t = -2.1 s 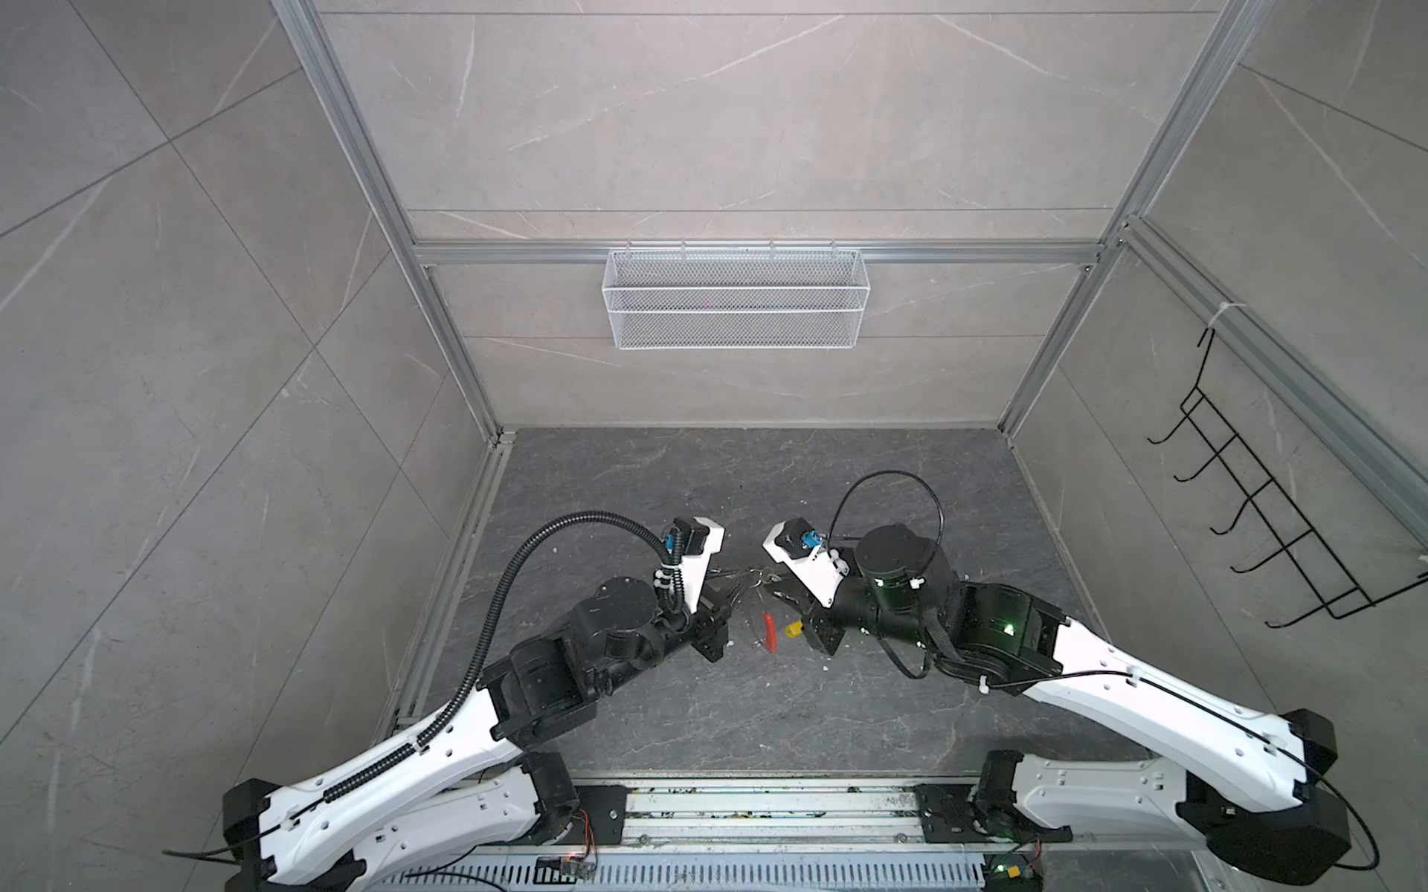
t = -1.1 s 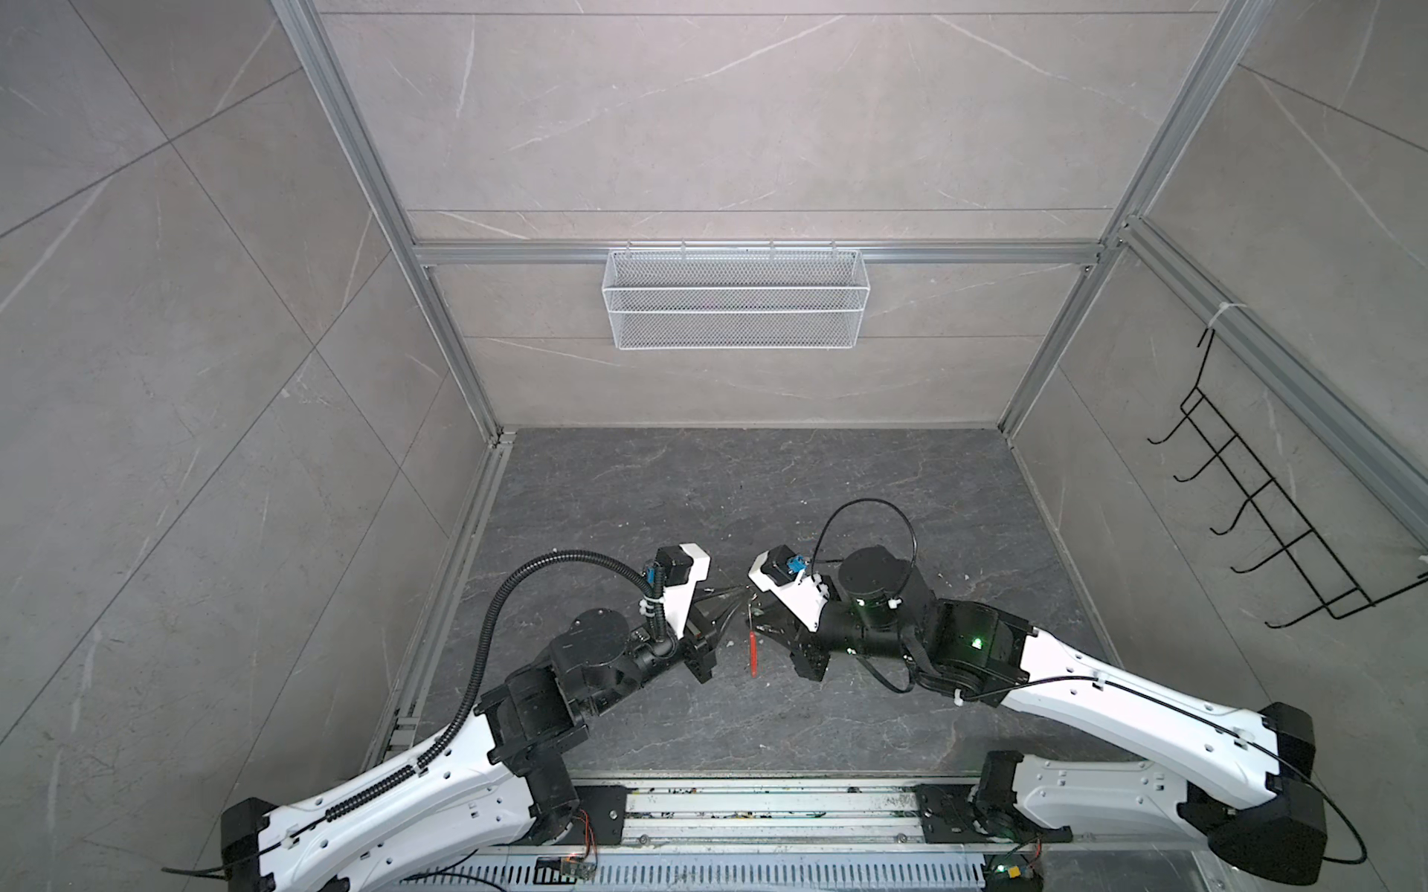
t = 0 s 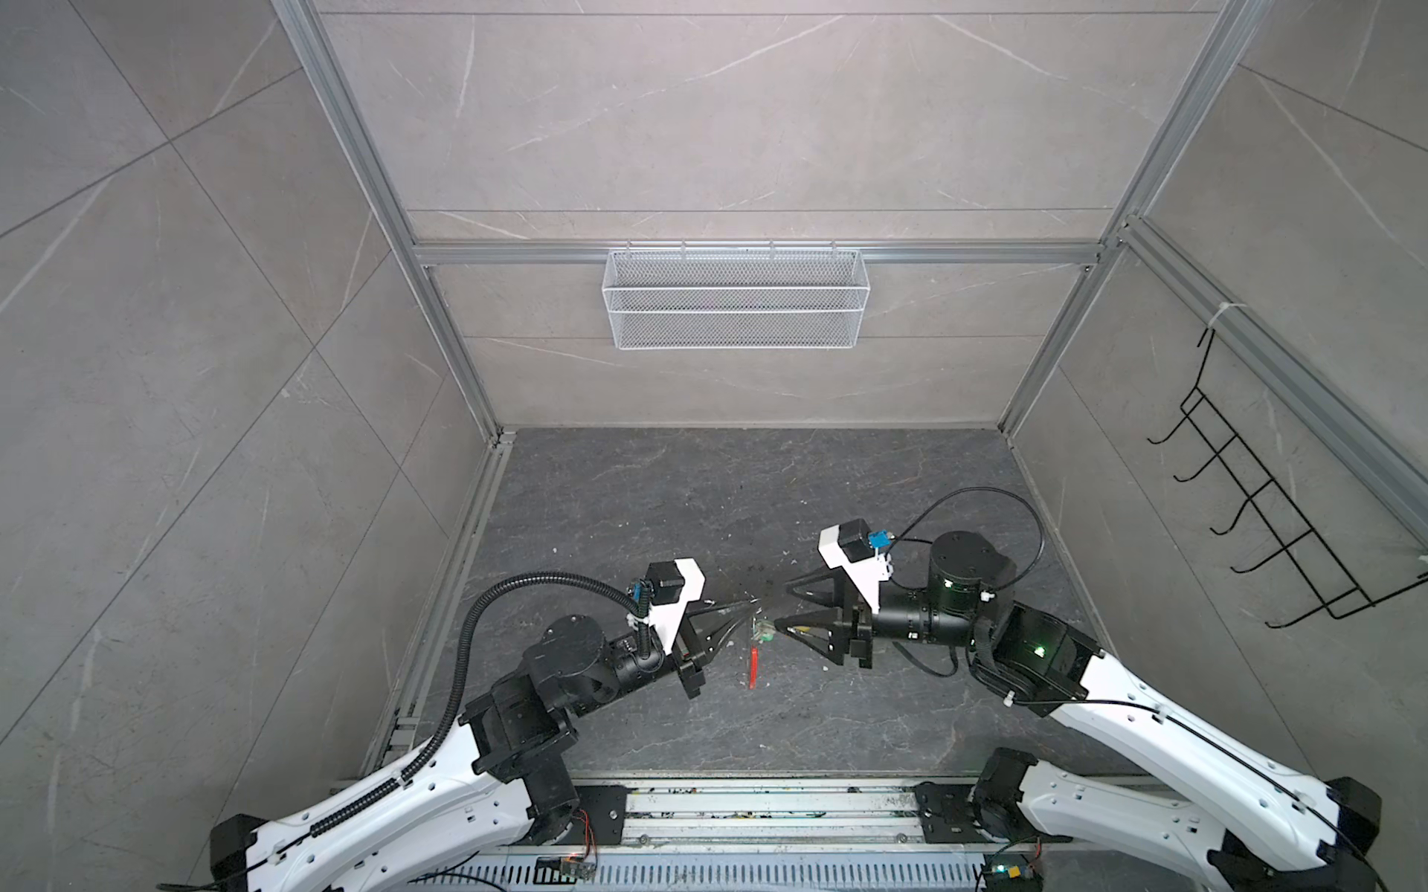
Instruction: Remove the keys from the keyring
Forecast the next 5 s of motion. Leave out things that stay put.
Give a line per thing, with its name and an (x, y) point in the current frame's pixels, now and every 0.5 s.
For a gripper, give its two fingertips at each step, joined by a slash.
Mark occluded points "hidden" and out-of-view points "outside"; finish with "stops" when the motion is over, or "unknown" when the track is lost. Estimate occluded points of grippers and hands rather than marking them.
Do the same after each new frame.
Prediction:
large metal keyring with red sleeve: (754, 647) (756, 653) (766, 660) (776, 667) (785, 673) (783, 680) (783, 680) (773, 675) (763, 670) (756, 659) (749, 644)
green-headed key: (763, 629) (768, 640) (779, 643) (791, 646) (803, 649) (801, 656) (799, 658) (789, 649) (779, 640) (770, 636) (768, 624)
robot's left gripper: (752, 605)/(753, 606) (756, 615)/(757, 617) (757, 615)/(758, 616) (747, 604)/(758, 622) (769, 620)/(775, 638) (779, 633)/(784, 650) (783, 640)/(786, 651) (783, 644)/(784, 645) (760, 627)/(760, 629) (759, 621)/(759, 623) (751, 604)/(752, 605)
robot's right gripper: (775, 623)/(782, 590) (766, 627)/(766, 608) (764, 615)/(764, 615) (787, 615)/(787, 615) (797, 633)/(797, 633) (795, 641)/(795, 641) (792, 641)/(792, 641) (791, 639)/(791, 639) (795, 642)/(798, 608) (780, 632)/(781, 599) (760, 652)/(762, 621)

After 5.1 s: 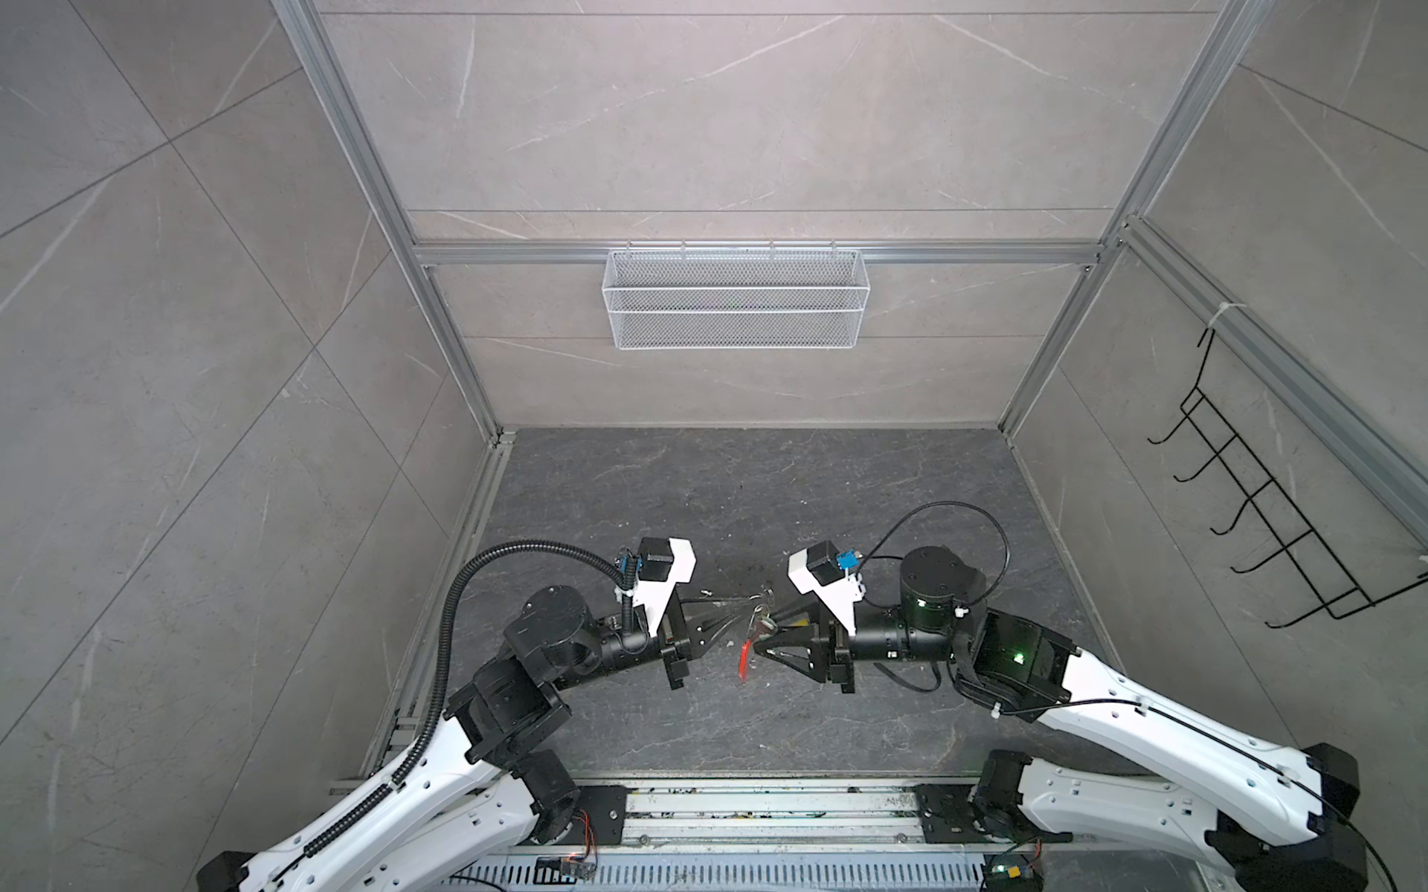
large metal keyring with red sleeve: (747, 640) (760, 649) (752, 654) (756, 658) (754, 660) (745, 660) (746, 661) (762, 679) (769, 694) (769, 690) (761, 683)
green-headed key: (768, 620) (763, 622) (765, 627) (768, 638) (771, 643) (763, 646) (765, 650) (789, 666) (798, 676) (794, 673) (783, 656)
robot's left gripper: (752, 604)/(752, 605) (749, 603)/(750, 604) (750, 607)/(750, 608) (755, 619)/(755, 620) (755, 619)/(755, 621) (752, 616)/(753, 618) (749, 608)/(755, 628) (757, 621)/(764, 643) (772, 644)/(775, 656) (776, 653)/(777, 655) (766, 640)/(767, 642)
robot's right gripper: (755, 647)/(757, 628) (750, 638)/(751, 637) (760, 666)/(767, 633) (764, 632)/(773, 592) (757, 635)/(759, 605) (755, 630)/(756, 624) (760, 628)/(760, 628) (780, 647)/(780, 647) (782, 660)/(782, 660) (781, 661)/(781, 661) (776, 662)/(780, 633)

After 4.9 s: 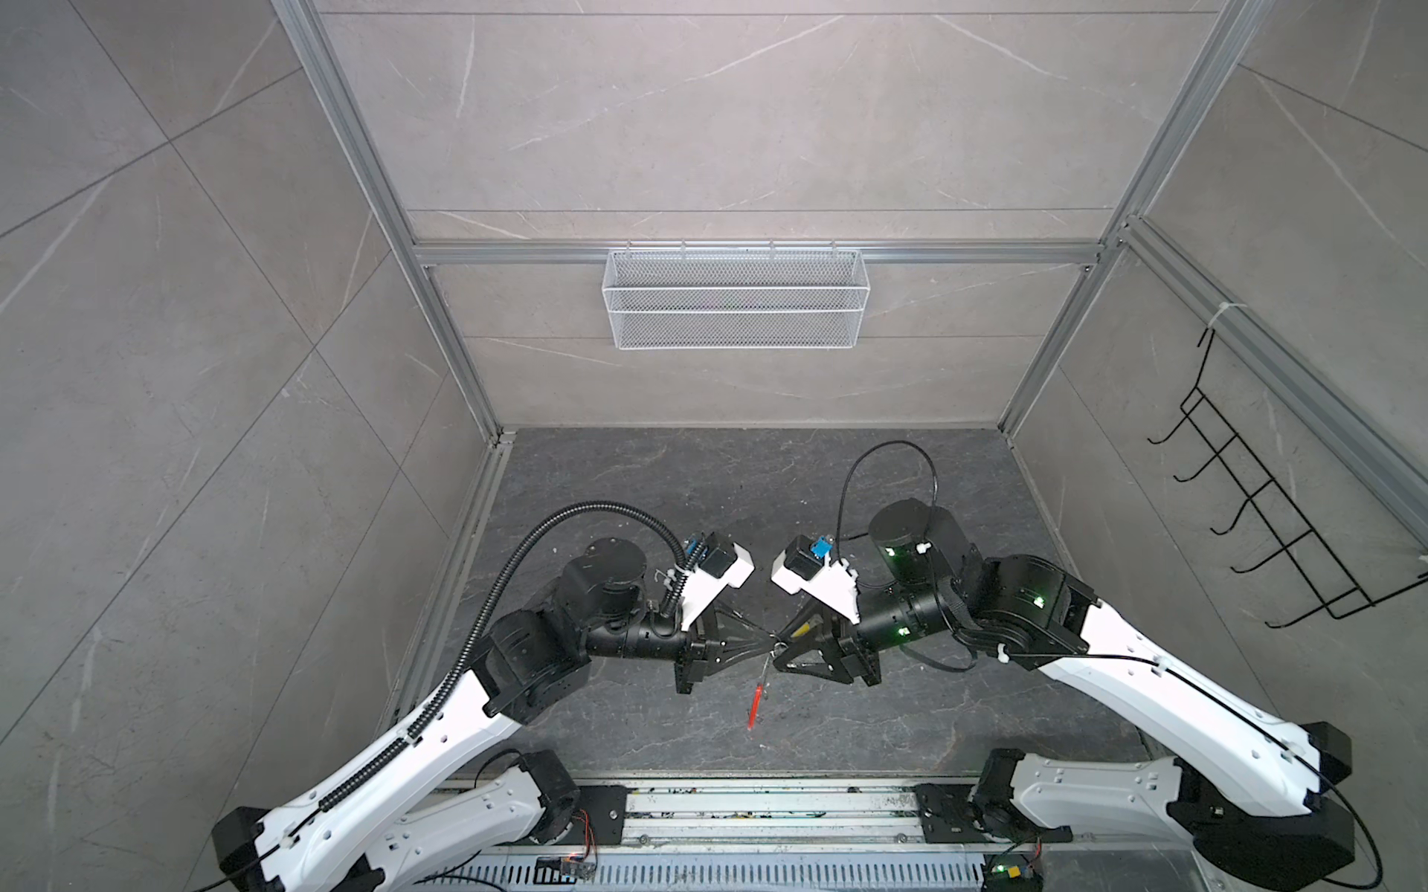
large metal keyring with red sleeve: (761, 687) (761, 671) (752, 655) (742, 638) (742, 628) (748, 623) (735, 622) (739, 629) (732, 635) (735, 640) (741, 644)
green-headed key: (788, 660) (770, 644) (760, 630) (751, 615) (747, 605) (747, 599) (742, 598) (744, 608) (743, 613) (751, 625) (753, 626)
robot's left gripper: (772, 644)/(772, 646) (758, 627)/(758, 628) (758, 614)/(759, 615) (745, 598)/(746, 600) (735, 583)/(736, 584) (737, 581)/(737, 582) (736, 582)/(737, 583) (731, 588)/(732, 589) (735, 593)/(736, 594) (740, 600)/(741, 601) (746, 607)/(747, 608)
robot's right gripper: (777, 665)/(779, 644) (784, 651)/(790, 616) (766, 644)/(773, 612) (776, 595)/(786, 580) (746, 593)/(753, 587) (748, 580)/(751, 578) (749, 578)/(749, 578) (749, 587)/(749, 587) (741, 600)/(744, 599) (751, 613)/(771, 604) (771, 623)/(782, 595)

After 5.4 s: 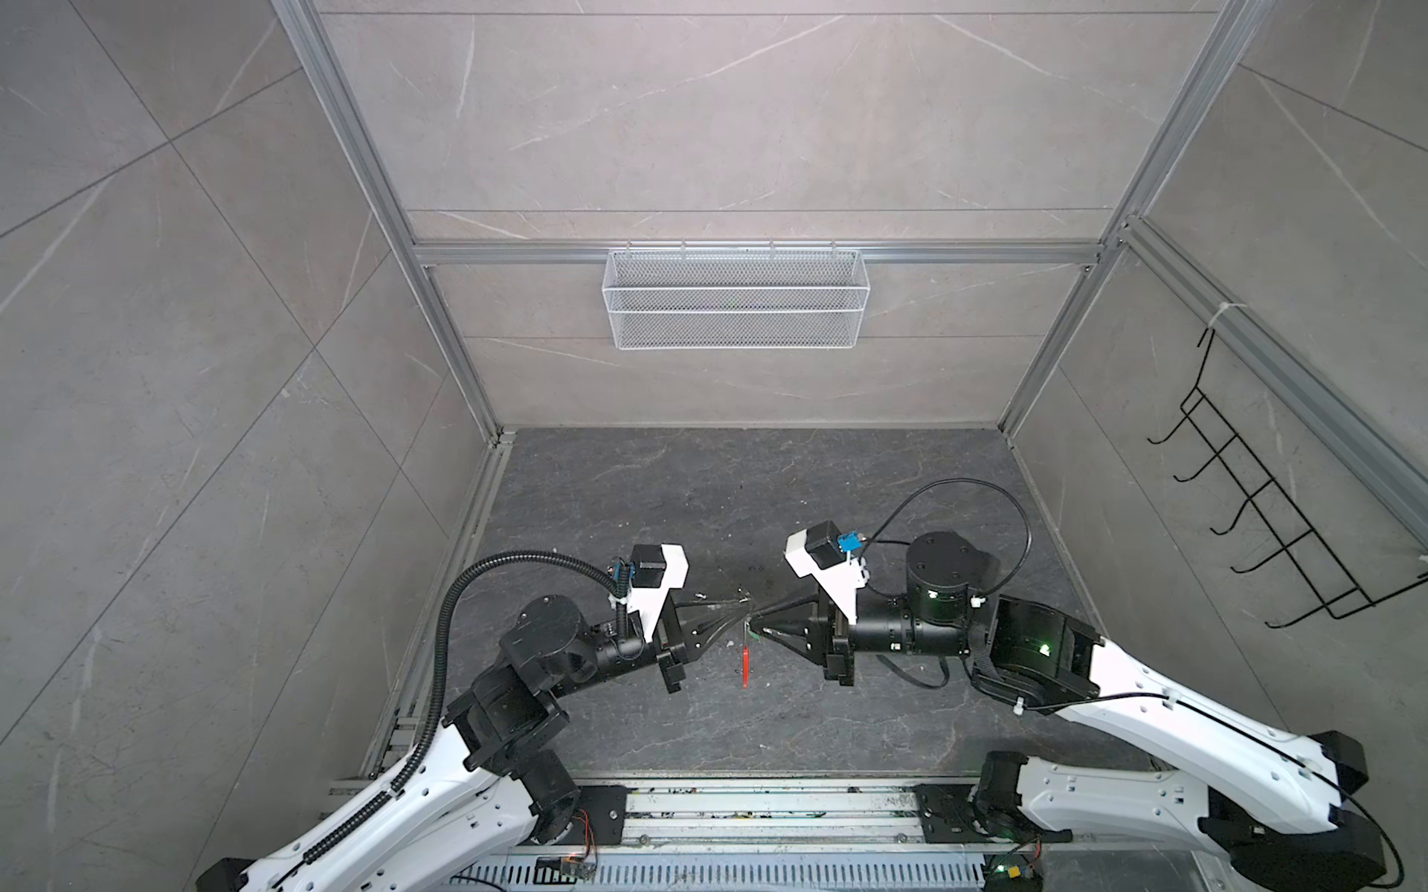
large metal keyring with red sleeve: (745, 647) (731, 650) (737, 660) (737, 671) (741, 675) (747, 676) (753, 678) (762, 698) (773, 708) (772, 706) (763, 692)
green-headed key: (754, 627) (755, 616) (753, 630) (754, 639) (761, 645) (769, 652) (777, 659) (788, 676) (796, 685) (800, 687) (781, 671)
robot's left gripper: (747, 607)/(748, 608) (748, 612)/(748, 614) (744, 613)/(744, 615) (749, 626)/(749, 627) (748, 625)/(749, 627) (752, 625)/(753, 627) (745, 618)/(750, 639) (757, 644)/(762, 662) (763, 662)/(765, 675) (768, 667)/(768, 669) (754, 656)/(754, 657)
robot's right gripper: (751, 626)/(752, 620) (739, 642)/(741, 634) (785, 651)/(789, 616) (752, 628)/(760, 598) (748, 638)/(752, 615) (749, 635)/(750, 632) (758, 639)/(758, 639) (770, 658)/(770, 658) (775, 674)/(775, 673) (774, 673)/(774, 673) (787, 669)/(794, 630)

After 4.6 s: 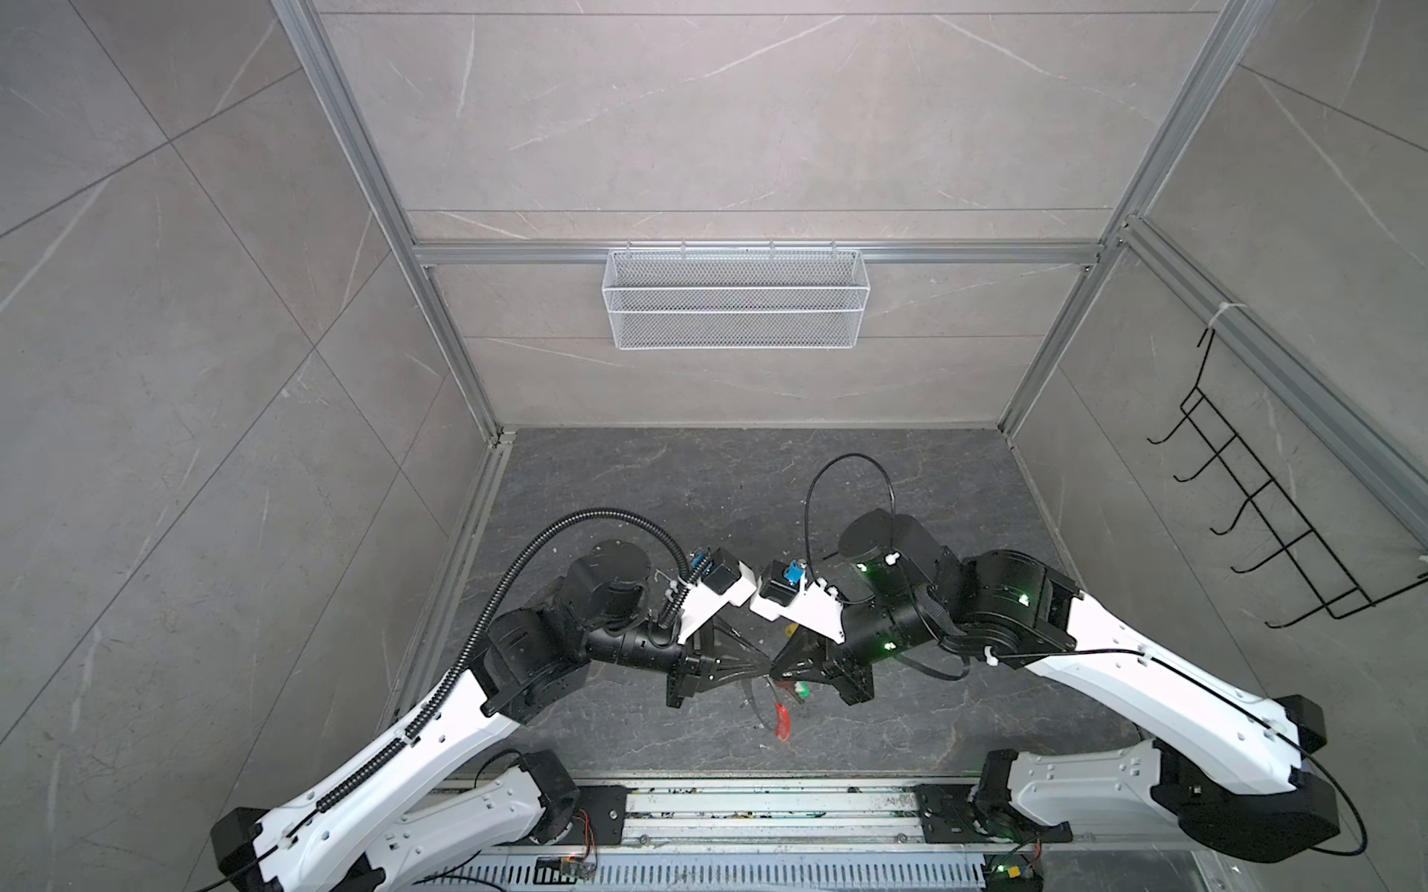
large metal keyring with red sleeve: (770, 705) (761, 689) (754, 671) (741, 655) (742, 647) (734, 645) (734, 649) (728, 653) (725, 653) (724, 656) (729, 668)
green-headed key: (801, 687) (776, 667) (757, 649) (747, 635) (741, 624) (741, 624) (738, 625) (735, 630) (734, 636) (736, 641) (744, 649)
robot's left gripper: (768, 667)/(768, 669) (753, 650)/(754, 651) (741, 624)/(741, 626) (739, 615)/(740, 617) (733, 605)/(734, 606) (735, 604)/(736, 605) (731, 605)/(732, 607) (731, 609)/(731, 610) (735, 614)/(735, 616) stops
robot's right gripper: (774, 673)/(774, 673) (788, 666)/(796, 627) (761, 651)/(771, 619) (753, 620)/(760, 604) (745, 610)/(750, 603) (742, 606)/(743, 606) (743, 605)/(743, 605) (734, 610)/(735, 609) (731, 622)/(737, 616) (739, 624)/(747, 619) (751, 622)/(763, 614)

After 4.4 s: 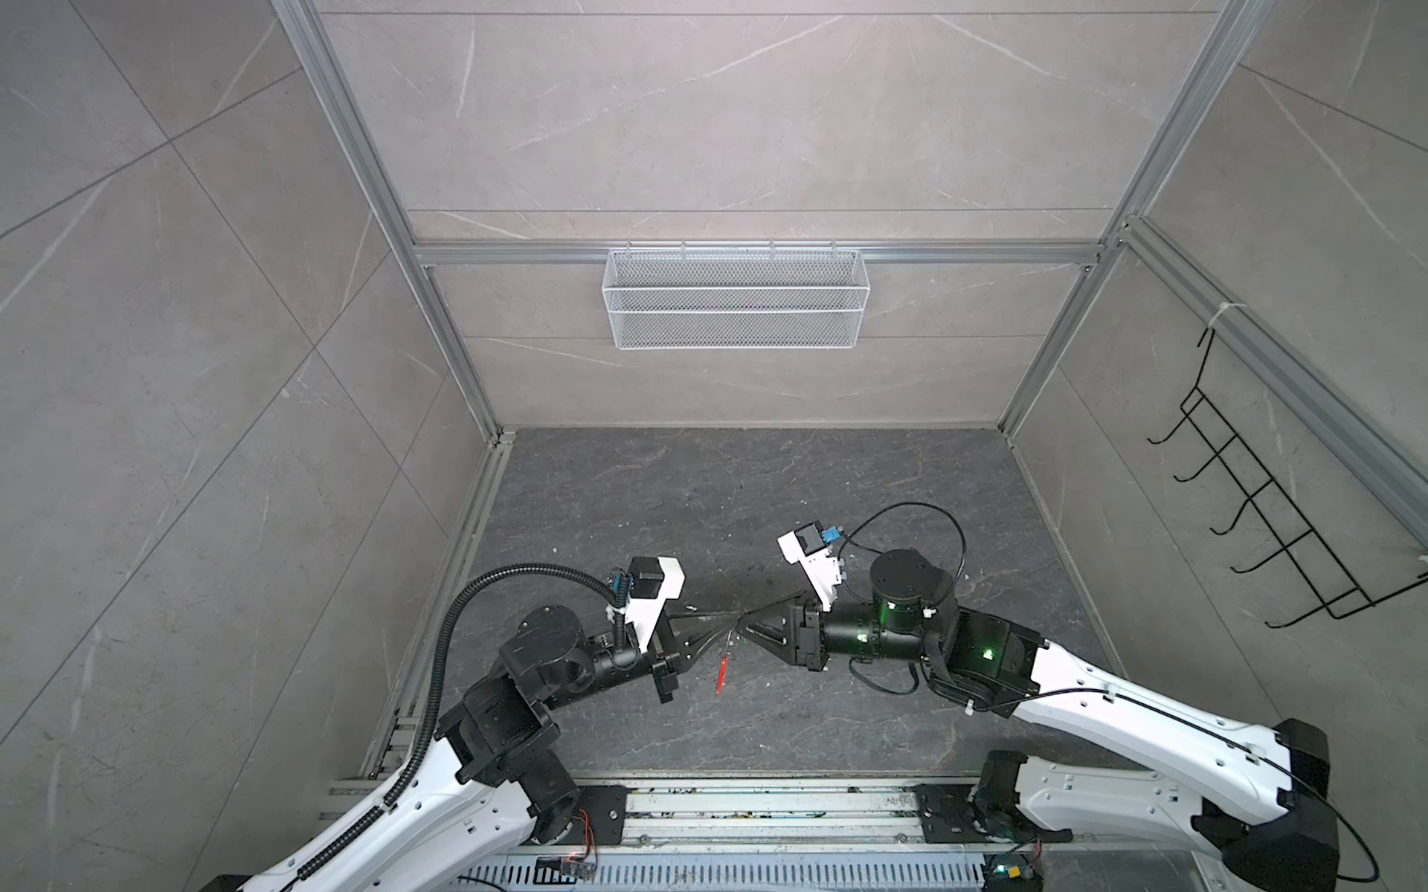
large metal keyring with red sleeve: (723, 653) (728, 666) (733, 678) (732, 691) (737, 690) (735, 680) (752, 680) (751, 710) (746, 716) (746, 702) (747, 685)
green-headed key: (734, 640) (742, 647) (750, 654) (754, 663) (752, 663) (750, 666) (769, 663) (774, 686) (772, 690) (769, 675) (764, 658)
robot's left gripper: (735, 620)/(736, 621) (736, 620)/(736, 622) (736, 627)/(737, 628) (744, 641)/(744, 643) (744, 641)/(744, 643) (743, 638)/(743, 639) (729, 631)/(735, 655) (754, 653)/(758, 672) (759, 665)/(760, 673) (761, 668)/(762, 669) (751, 636)/(752, 637)
robot's right gripper: (738, 624)/(745, 619) (746, 623)/(757, 616) (769, 639)/(778, 619) (754, 649)/(756, 624) (745, 652)/(744, 634) (743, 646)/(743, 646) (763, 645)/(763, 645) (765, 673)/(765, 673) (765, 673)/(765, 673) (766, 674)/(766, 674) (776, 655)/(781, 620)

